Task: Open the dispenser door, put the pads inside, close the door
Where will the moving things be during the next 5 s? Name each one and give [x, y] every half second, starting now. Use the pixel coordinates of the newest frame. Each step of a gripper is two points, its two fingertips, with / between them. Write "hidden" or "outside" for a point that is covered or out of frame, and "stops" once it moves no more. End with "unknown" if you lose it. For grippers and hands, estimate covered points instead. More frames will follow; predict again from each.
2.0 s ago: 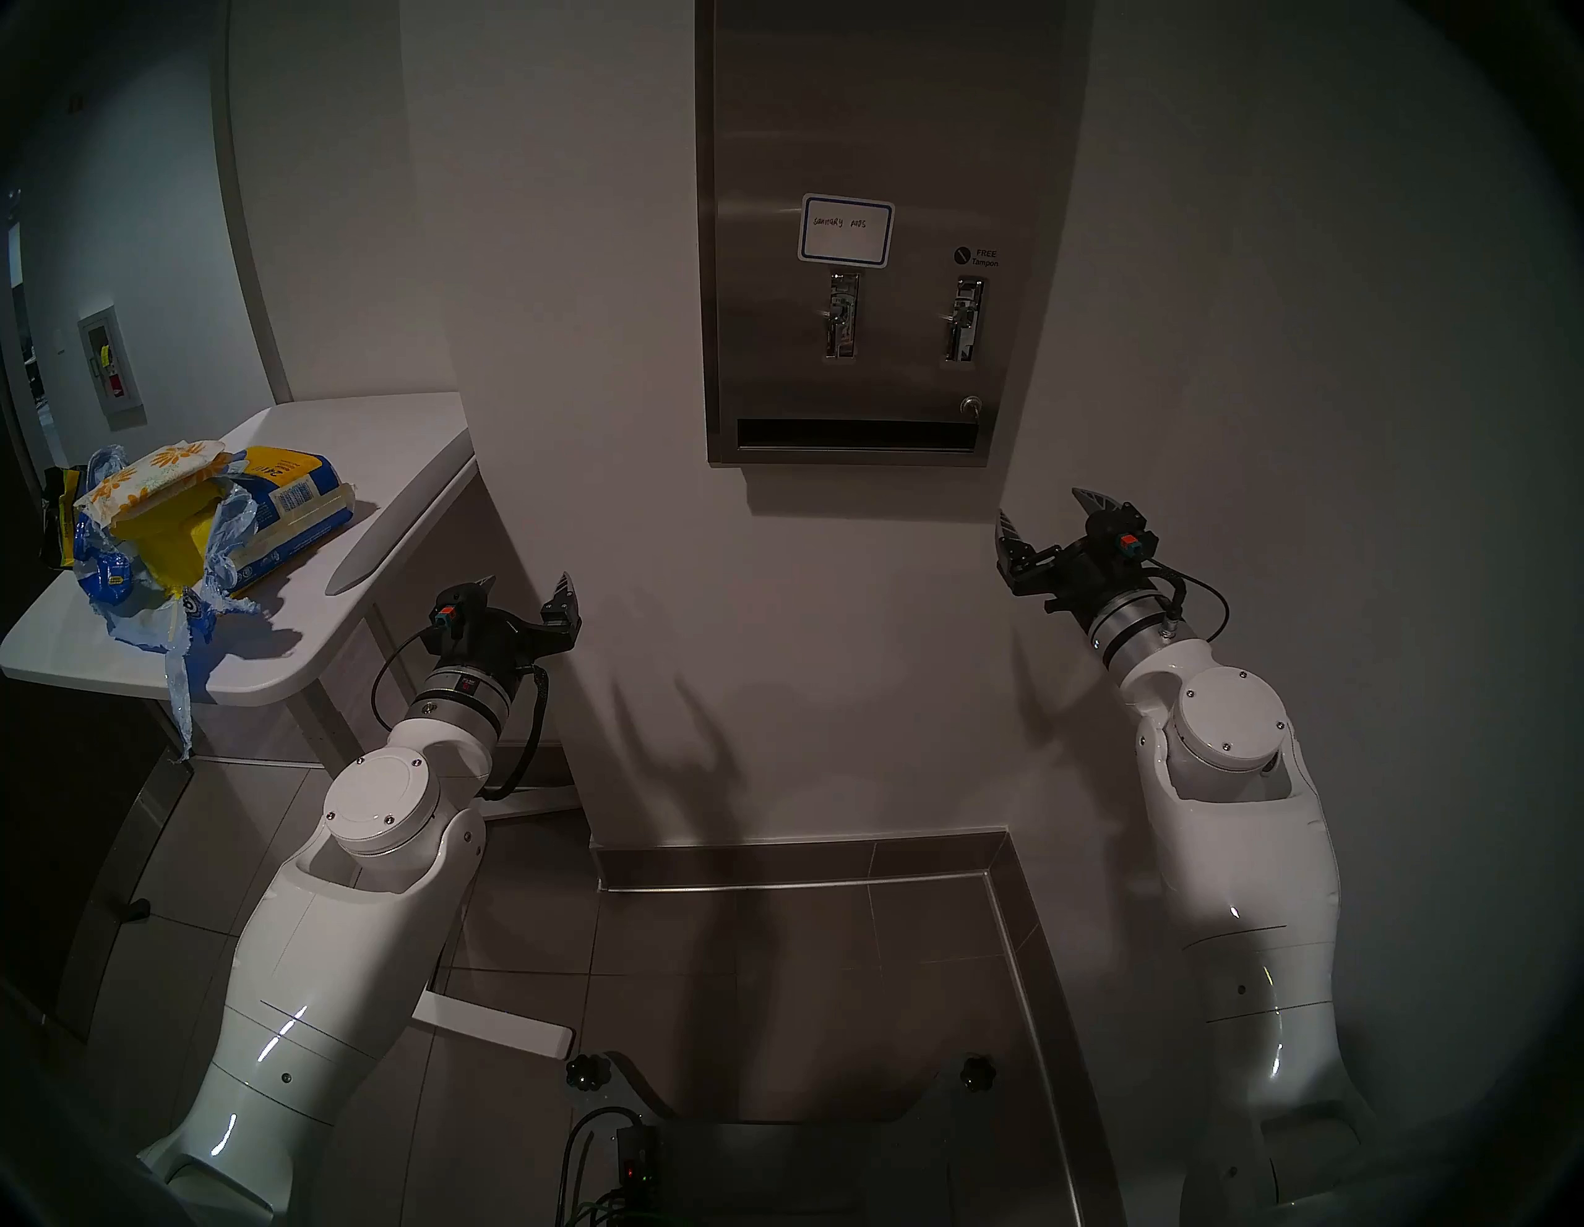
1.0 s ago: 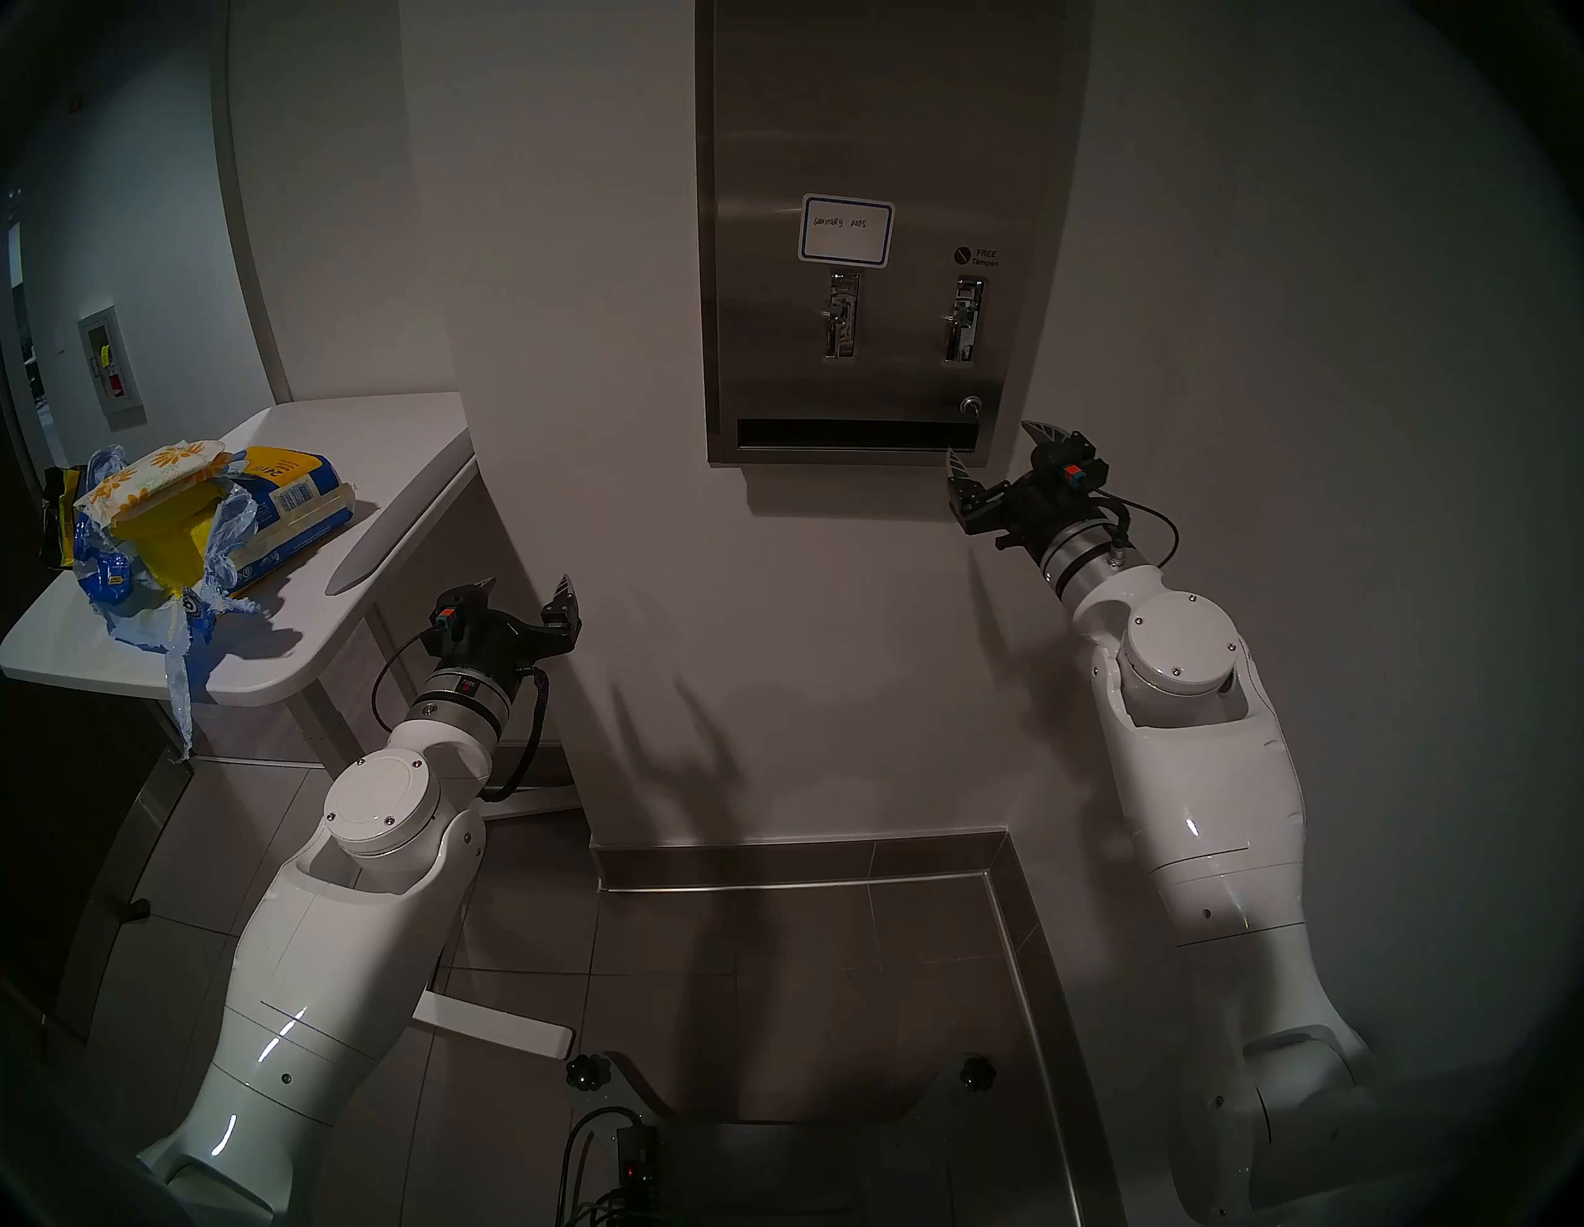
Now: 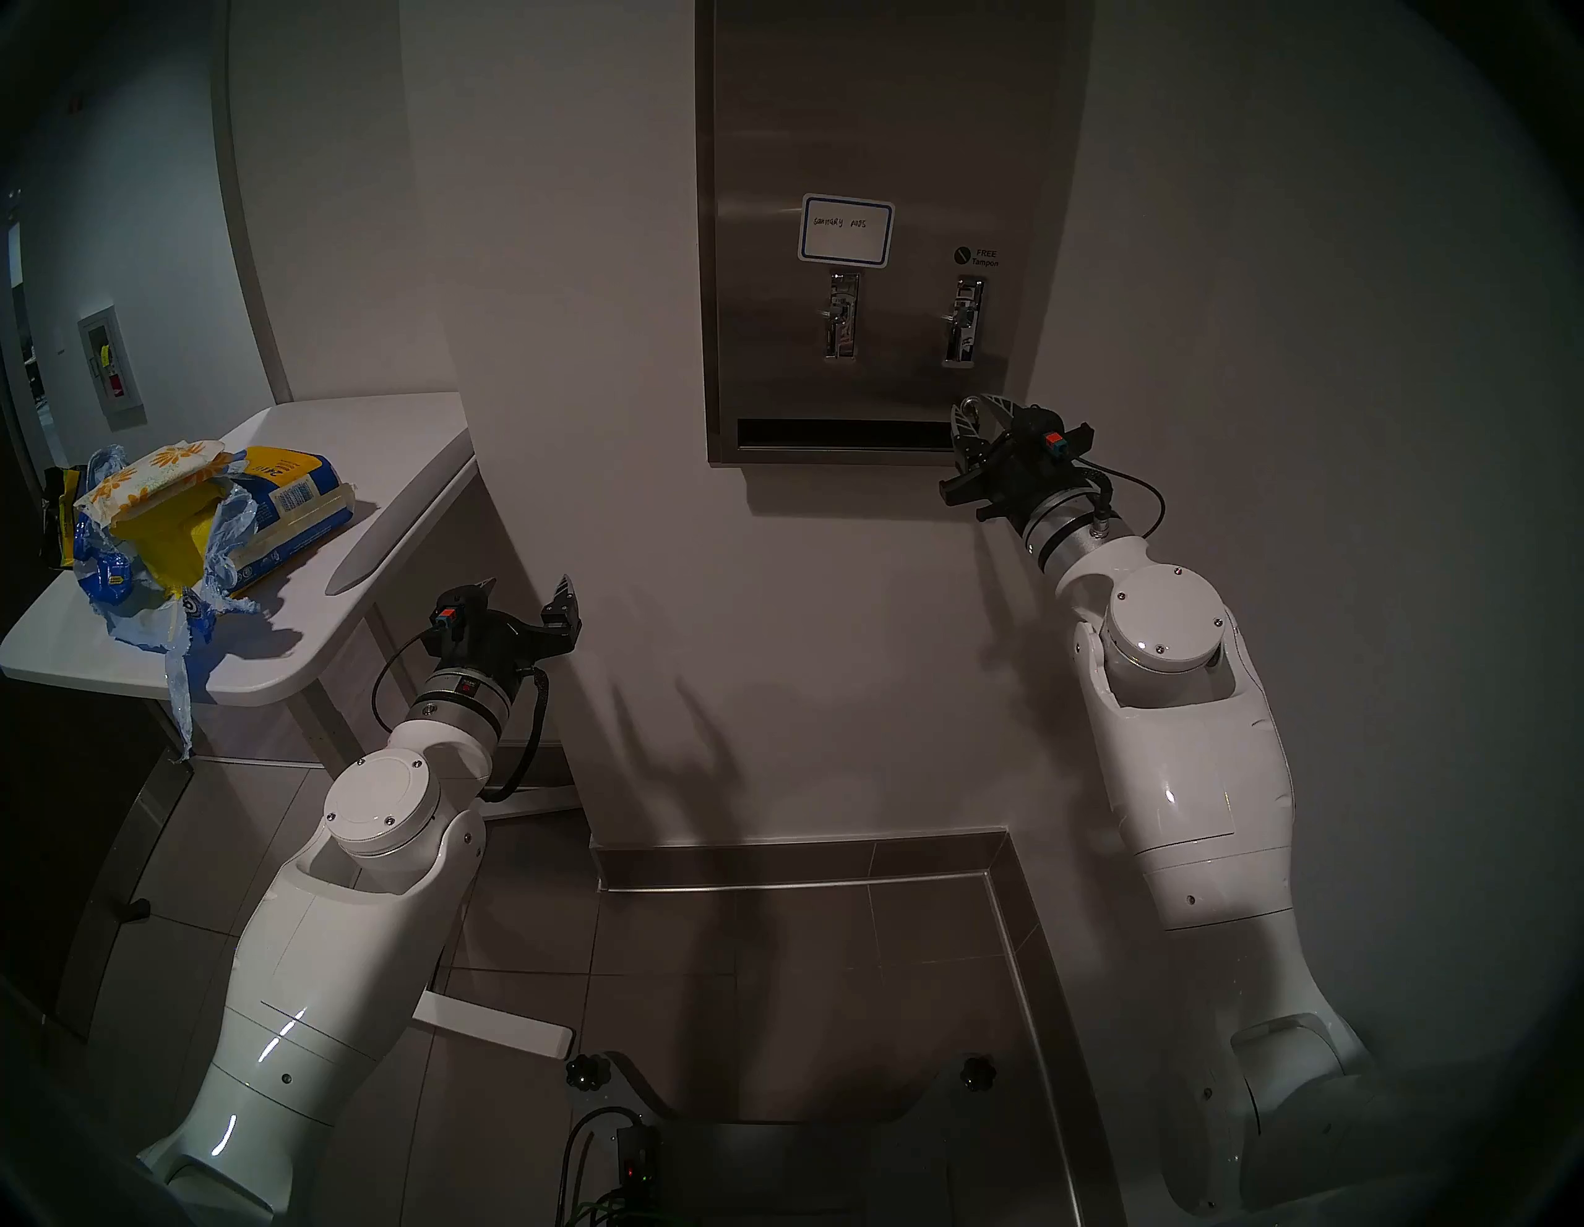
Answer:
robot's right gripper: [1016, 413]/[960, 435] [1005, 415]/[976, 426] [1003, 423]/[975, 431] [999, 429]/[979, 434] [994, 430]/[983, 433] [991, 430]/[989, 431] [996, 437]/[994, 438] [999, 444]/[997, 444] [1001, 453]/[999, 454] [1002, 458]/[999, 458] [1032, 454]/[1014, 458]

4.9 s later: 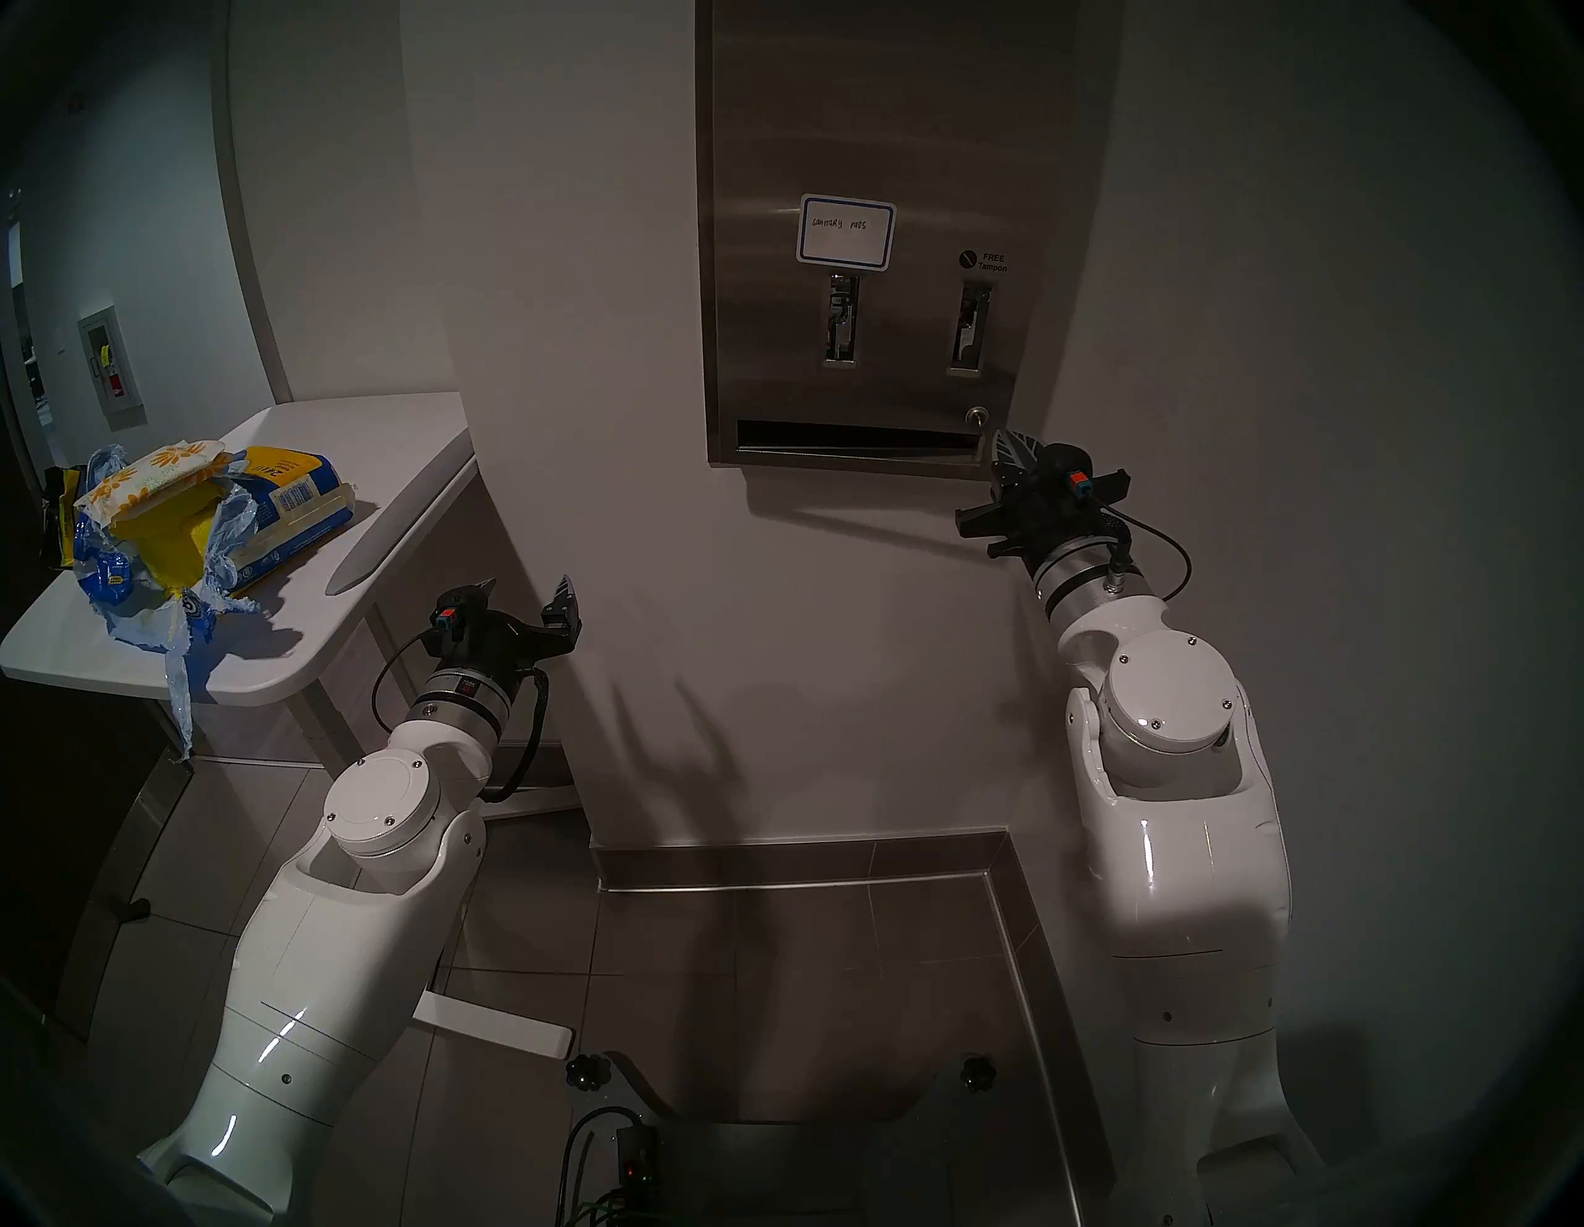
robot's right gripper: [1025, 456]/[1008, 461] [1042, 452]/[1019, 458] [1045, 463]/[1017, 469] [1046, 496]/[1012, 505] [1050, 479]/[1015, 490] [1033, 457]/[1000, 471] [1004, 456]/[975, 471] [998, 454]/[970, 467] [1026, 450]/[998, 463] [1033, 458]/[1005, 471] [1019, 461]/[994, 473]

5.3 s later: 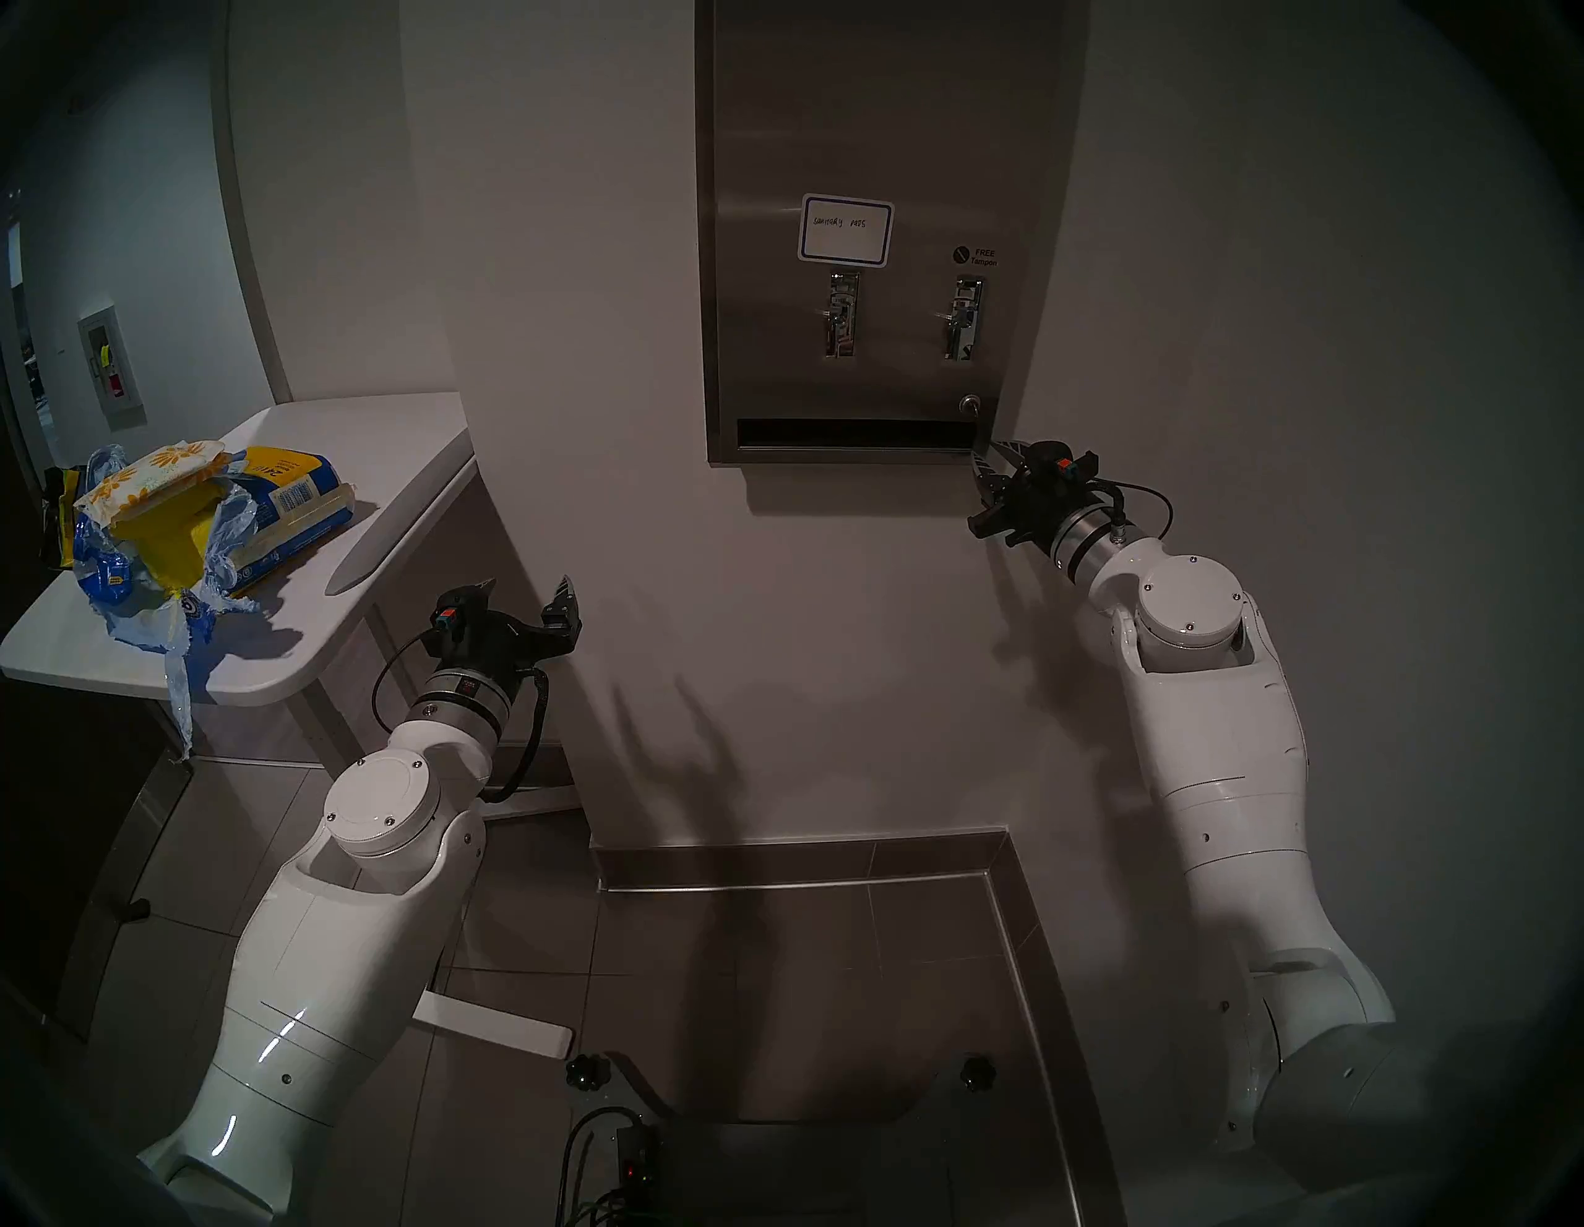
stainless steel dispenser door: [879, 213] [880, 214] [881, 215] [883, 219] [880, 230] [872, 243] [848, 256] [824, 260] [834, 260] [842, 258] [814, 262]
robot's right gripper: [1015, 457]/[991, 471] [1017, 458]/[993, 471] [1019, 463]/[997, 479] [1033, 477]/[1013, 496] [1038, 516]/[1022, 539] [1029, 563]/[1021, 585] [1047, 561]/[1040, 578] [1016, 527]/[1015, 529] [948, 486]/[947, 487] [912, 472]/[911, 474] [892, 477]/[891, 479]

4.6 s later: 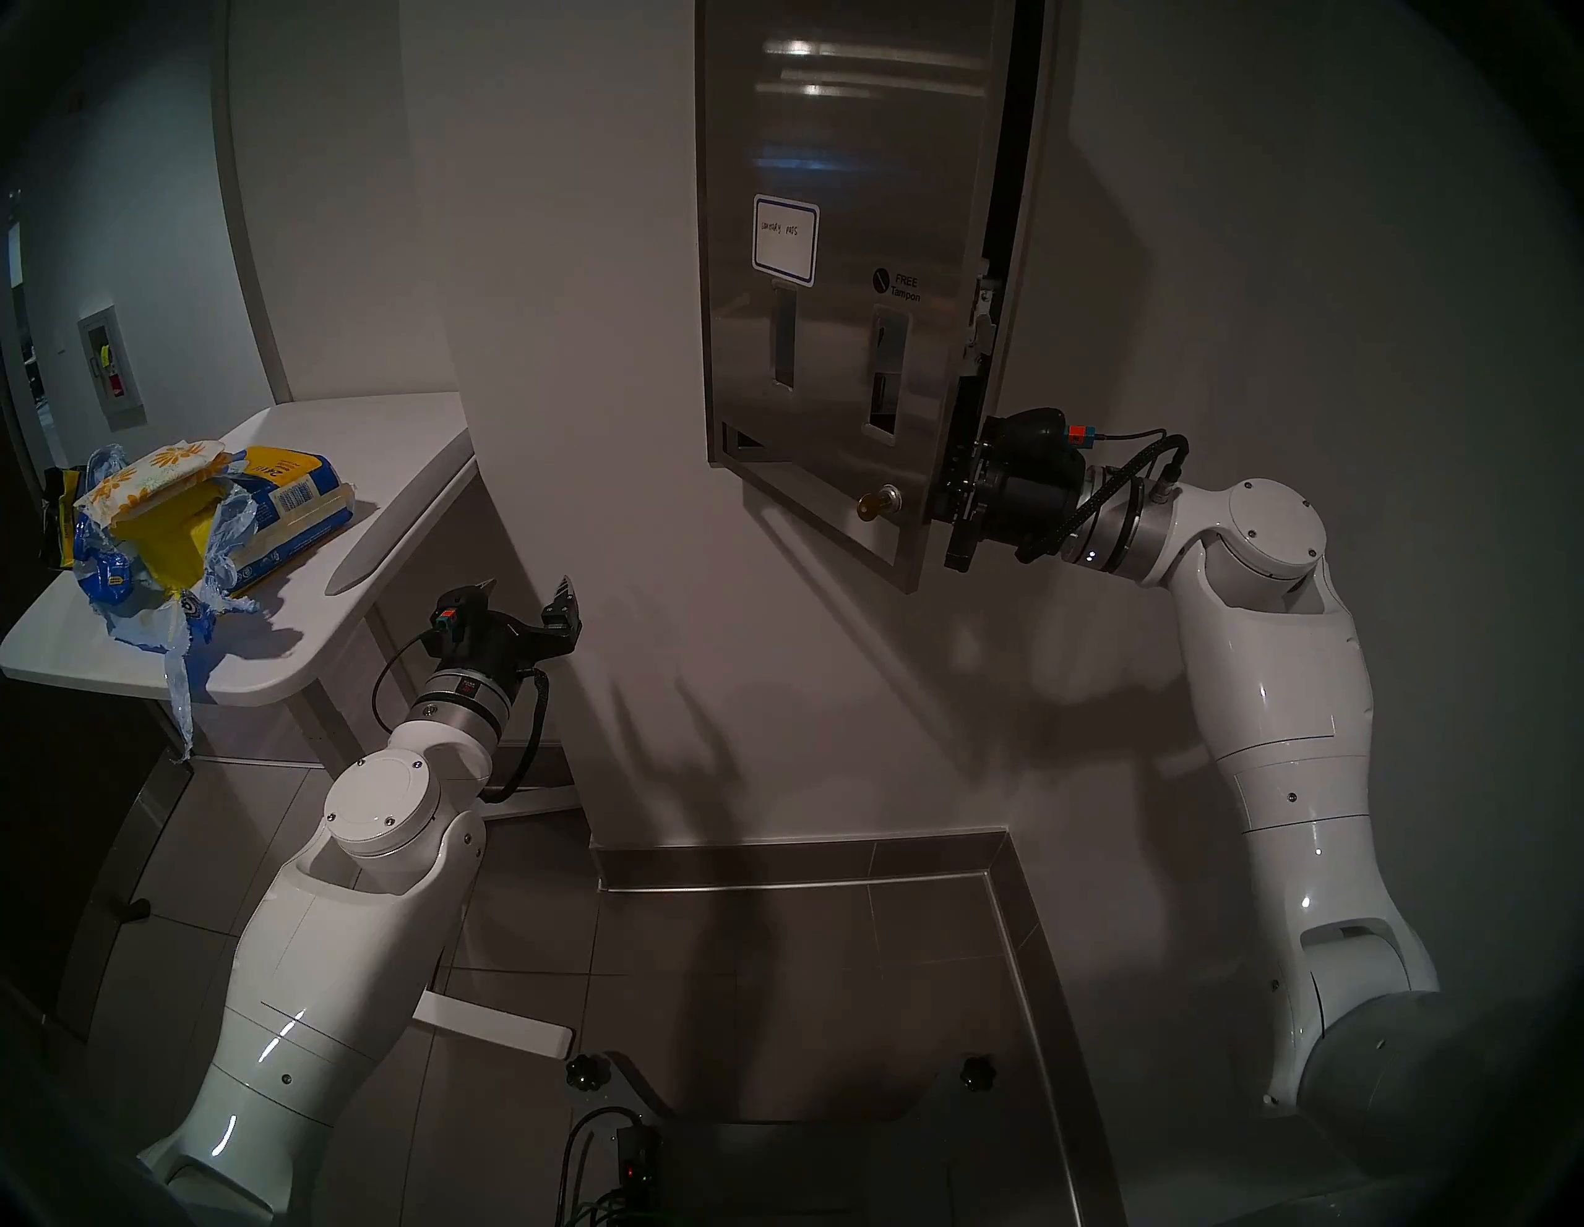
stainless steel dispenser door: [844, 257] [807, 263] [764, 268] [708, 271] [667, 270] [639, 268] [601, 262] [562, 254] [547, 242] [546, 232] [554, 226]
robot's right gripper: [908, 471]/[907, 472] [886, 475]/[885, 477] [842, 437]/[841, 439] [769, 412]/[768, 413] [751, 355]/[750, 356] [696, 315]/[695, 316] [635, 270]/[634, 271] [630, 286]/[628, 287] [671, 289]/[669, 291] stops

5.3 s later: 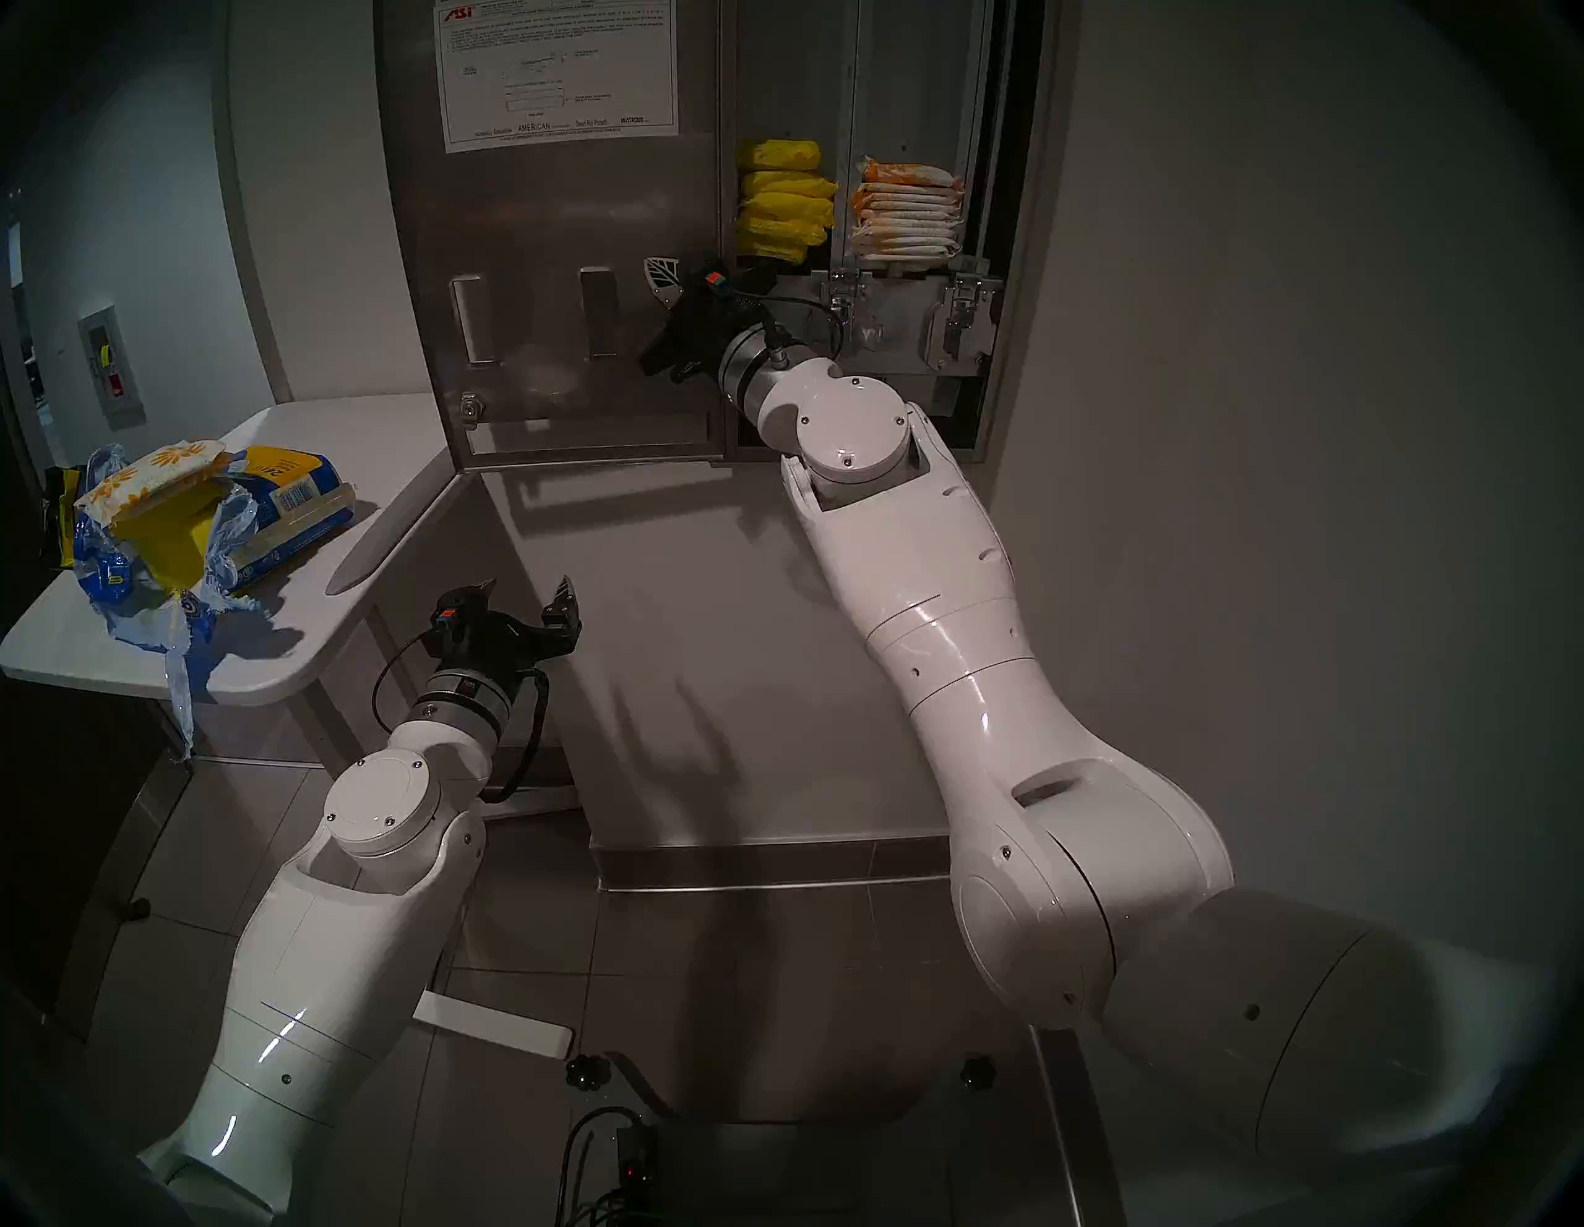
robot's left gripper: [482, 601]/[554, 598] [482, 601]/[554, 598] [482, 601]/[554, 598] [482, 601]/[554, 598] [482, 601]/[554, 598] [482, 601]/[554, 598] [482, 601]/[554, 598] [482, 601]/[554, 598] [482, 601]/[554, 598] [488, 596]/[561, 594] [514, 556]/[589, 560]
robot's right gripper: [673, 279]/[671, 280] [691, 288]/[689, 289] [738, 311]/[690, 347] [768, 370]/[709, 422] [914, 399]/[848, 430] [1008, 418]/[937, 435] [1077, 444]/[1004, 459] [1103, 464]/[1030, 486] stops

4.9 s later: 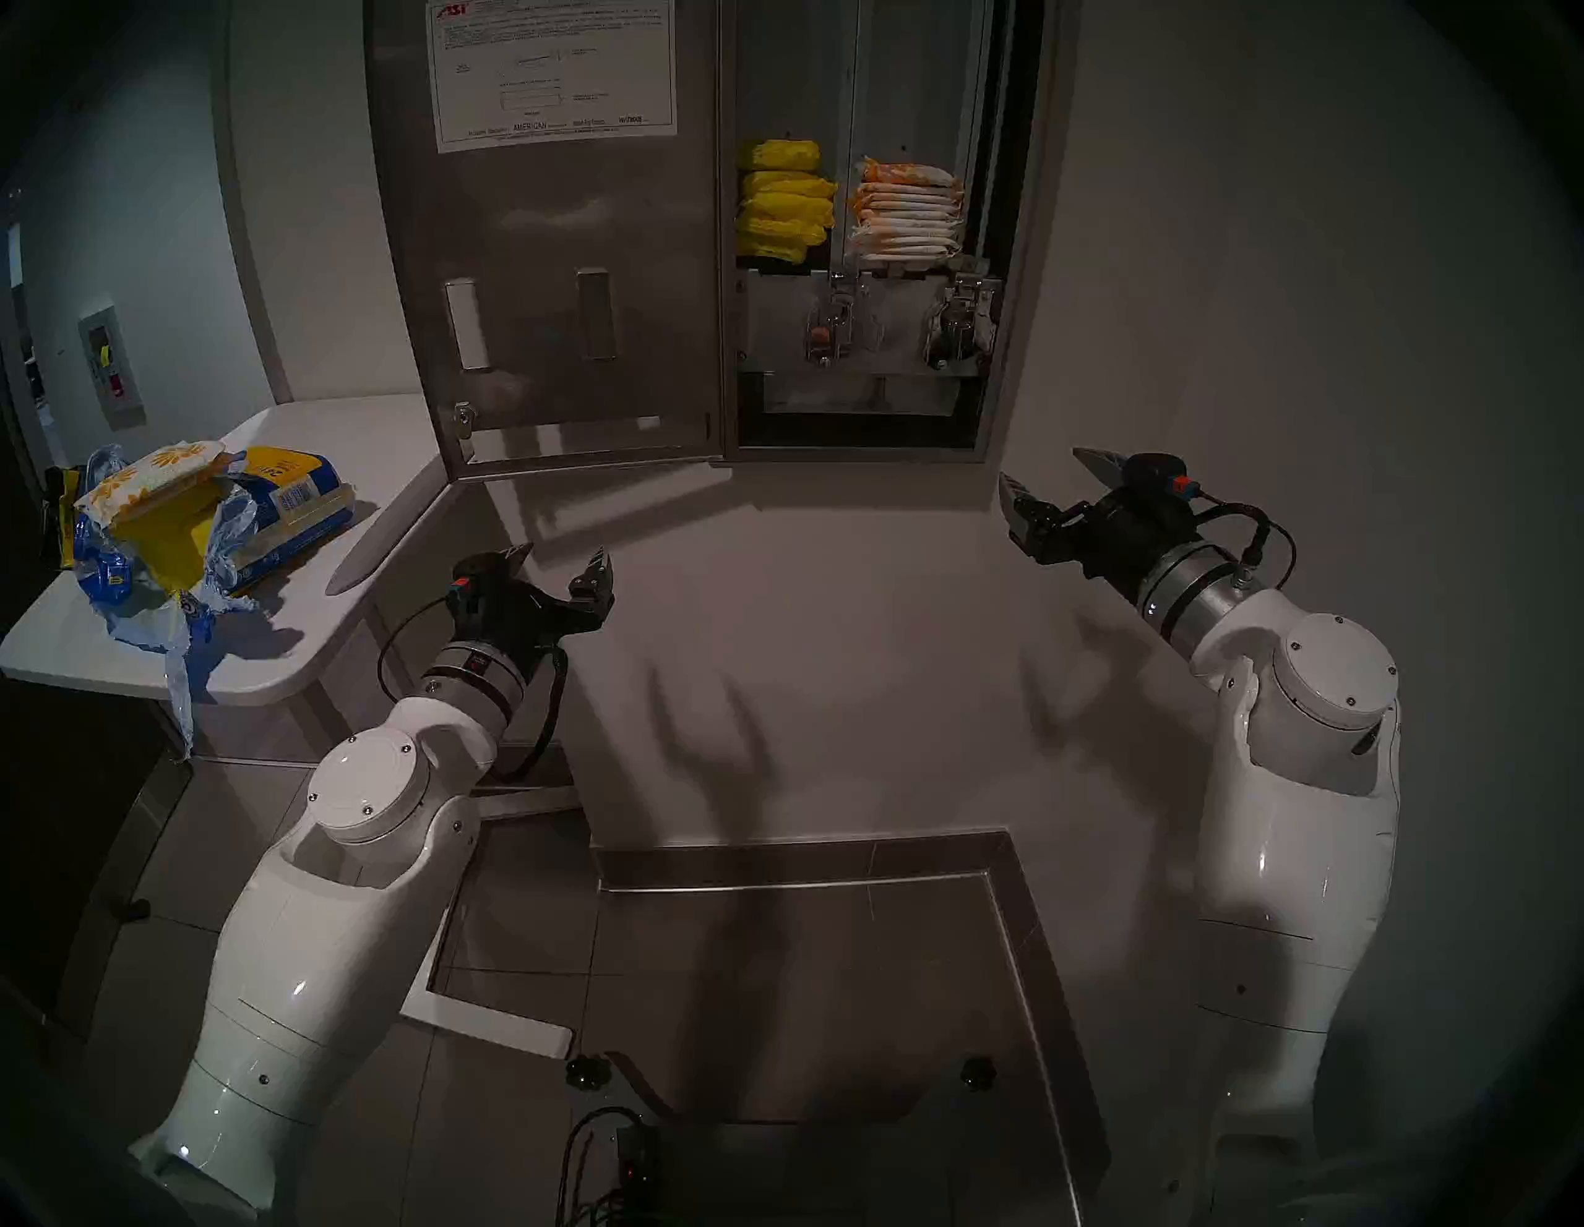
robot's left gripper: [514, 564]/[588, 567] [470, 522]/[547, 524] [419, 501]/[499, 495] [417, 499]/[497, 492] [400, 466]/[491, 477] [327, 445]/[435, 482] [225, 449]/[339, 510] [142, 470]/[237, 551] outside/[122, 562] outside/[91, 596] outside/[79, 597]

